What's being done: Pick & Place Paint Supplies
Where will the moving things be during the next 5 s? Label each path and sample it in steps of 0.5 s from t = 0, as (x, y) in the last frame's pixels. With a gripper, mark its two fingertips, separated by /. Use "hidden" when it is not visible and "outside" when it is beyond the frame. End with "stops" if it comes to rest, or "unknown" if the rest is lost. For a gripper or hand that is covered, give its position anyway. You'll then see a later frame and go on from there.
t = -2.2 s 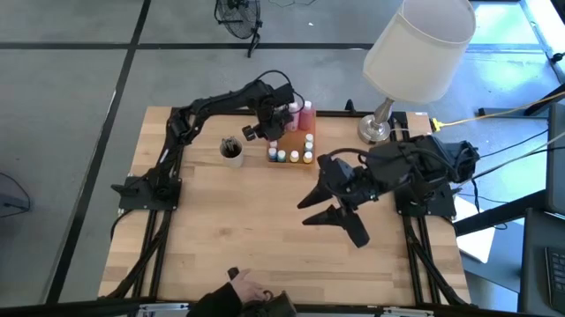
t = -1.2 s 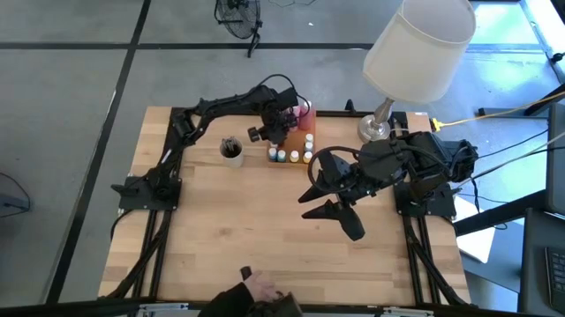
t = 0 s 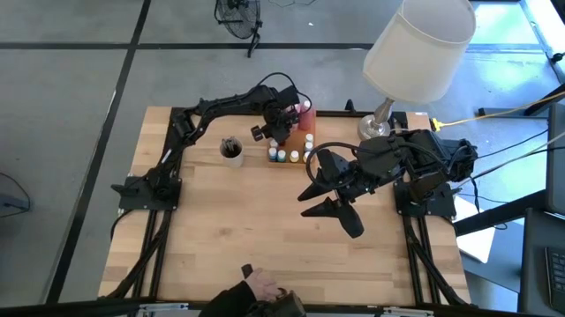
robot's left gripper: (285, 134)/(277, 138) (285, 134)/(276, 138) (286, 133)/(276, 137) (290, 131)/(280, 136) (290, 130)/(280, 135) (278, 126)/(270, 136) (254, 134)/(254, 147) (253, 151)/(253, 161) (220, 135)/(220, 135) (179, 119)/(179, 120) (188, 141)/(188, 141)
robot's right gripper: (302, 215)/(298, 201) (302, 215)/(299, 201) (302, 215)/(299, 201) (302, 215)/(299, 201) (302, 217)/(299, 203) (306, 227)/(299, 212) (304, 224)/(298, 208) (311, 207)/(307, 196) (389, 153)/(388, 153) (417, 147)/(417, 147) (404, 159)/(404, 159)

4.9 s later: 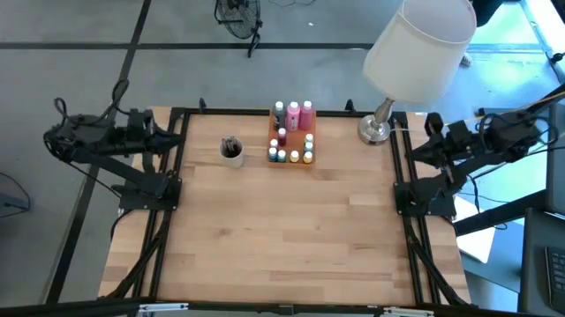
robot's left gripper: (188, 138)/(188, 138) (194, 151)/(194, 151) (194, 156)/(194, 156) (204, 168)/(204, 168) (212, 184)/(212, 184) (216, 191)/(216, 191) (217, 192)/(217, 192) (219, 189)/(219, 189) stops
robot's right gripper: (404, 158)/(404, 158) (406, 164)/(406, 164) (391, 170)/(391, 170) (379, 174)/(379, 174) (371, 180)/(371, 180) (365, 182)/(365, 182) (358, 183)/(358, 183) (355, 180)/(355, 180) (353, 186)/(353, 186) stops

